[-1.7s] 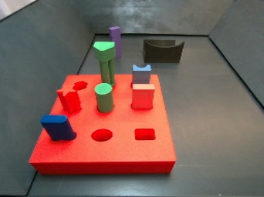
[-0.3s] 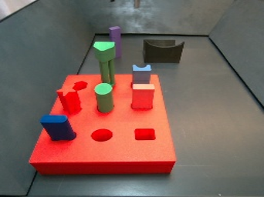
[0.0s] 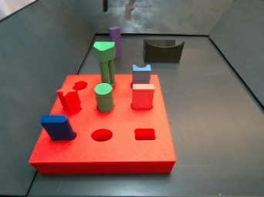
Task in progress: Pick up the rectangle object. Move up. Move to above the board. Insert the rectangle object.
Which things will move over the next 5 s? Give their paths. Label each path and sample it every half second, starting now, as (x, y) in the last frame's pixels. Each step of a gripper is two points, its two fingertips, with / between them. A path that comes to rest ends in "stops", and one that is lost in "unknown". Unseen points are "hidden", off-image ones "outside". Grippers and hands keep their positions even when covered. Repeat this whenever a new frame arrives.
purple rectangular block: (115, 42) (115, 42) (115, 42) (115, 42) (114, 41) (115, 41) (115, 40) (114, 33) (115, 20) (115, 7) hidden
gripper: (127, 20)/(107, 14) (114, 35)/(95, 27) (119, 36)/(101, 29) (121, 37)/(105, 29) (118, 36)/(111, 32) (118, 35)/(111, 31) (118, 35)/(111, 31) (117, 26)/(110, 23) (118, 14)/(110, 11) outside outside

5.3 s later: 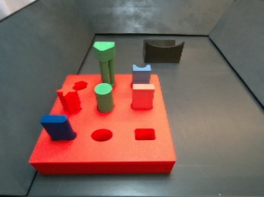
purple rectangular block: hidden hidden hidden (127, 1) (125, 1) (125, 2) (132, 9) (144, 26) (144, 57) (151, 76) (163, 83)
gripper: outside outside outside outside outside outside outside outside (154, 42)/(137, 33) (157, 62)/(142, 50) (169, 74)/(158, 61)

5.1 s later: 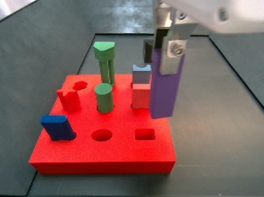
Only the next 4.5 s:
purple rectangular block: (165, 83) (168, 84) (165, 88) (163, 90) (160, 92) (156, 95) (151, 103) (148, 112) (147, 114) (145, 118)
gripper: (171, 74)/(161, 60) (174, 74)/(165, 59) (169, 83)/(161, 67) (168, 84)/(160, 68) (164, 87)/(157, 70) (160, 90)/(154, 74) (155, 103)/(149, 86) (152, 112)/(147, 94) (152, 112)/(147, 94) (149, 113)/(145, 96)

